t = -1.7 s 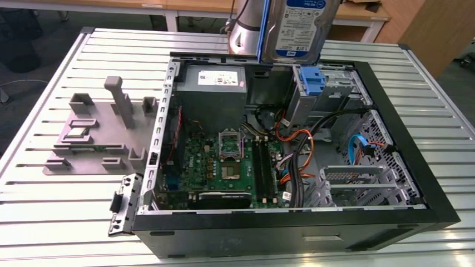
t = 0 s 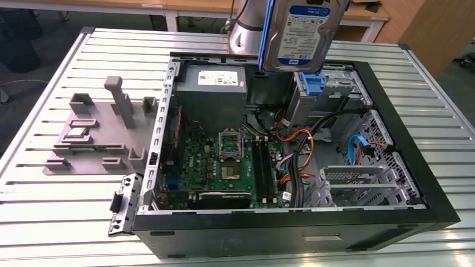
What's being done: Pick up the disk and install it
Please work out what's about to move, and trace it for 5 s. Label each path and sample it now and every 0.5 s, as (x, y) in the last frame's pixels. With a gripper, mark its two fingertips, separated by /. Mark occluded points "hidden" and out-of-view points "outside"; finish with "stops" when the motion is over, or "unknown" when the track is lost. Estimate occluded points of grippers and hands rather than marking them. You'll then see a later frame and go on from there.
hard disk in blue caddy: (304, 29) (305, 31) (306, 33) (307, 35) (309, 38) (310, 40) (312, 42) (313, 45) (314, 47) (316, 49) (317, 52)
black robot gripper: (315, 3)/(313, 0) (316, 5)/(314, 1) (317, 8)/(316, 1) (319, 10)/(317, 3) (320, 13)/(319, 5) (322, 16)/(320, 7) (323, 19)/(322, 10) (325, 21)/(323, 12) (326, 24)/(325, 14) (328, 27)/(326, 17) (329, 30)/(328, 20)

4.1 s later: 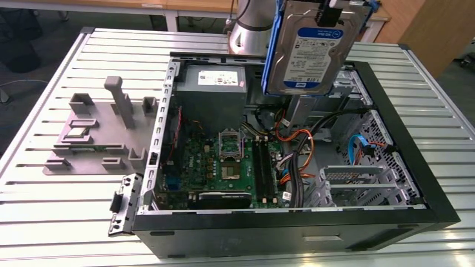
hard disk in blue caddy: (315, 47) (316, 50) (318, 52) (319, 55) (321, 58) (323, 61) (324, 64) (325, 68) (327, 71) (328, 74) (330, 78)
black robot gripper: (327, 24)/(325, 15) (328, 27)/(327, 18) (330, 31)/(328, 20) (331, 34)/(330, 24) (334, 37)/(331, 27) (335, 40)/(333, 30) (337, 44)/(334, 33) (339, 48)/(336, 36) (341, 52)/(338, 40) (343, 55)/(341, 44) (346, 60)/(343, 48)

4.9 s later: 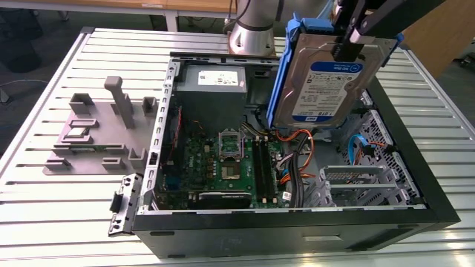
hard disk in blue caddy: (330, 77) (332, 83) (334, 88) (337, 93) (339, 99) (340, 99) (341, 100) (342, 100) (350, 101) (358, 101) (364, 104)
black robot gripper: (345, 59)/(342, 47) (348, 65)/(345, 53) (351, 71)/(348, 59) (355, 78)/(351, 65) (358, 84)/(354, 70) (359, 85)/(355, 72) (360, 86)/(356, 72) (361, 86)/(357, 73) (369, 86)/(366, 73) (378, 87)/(374, 74) (385, 91)/(381, 77)

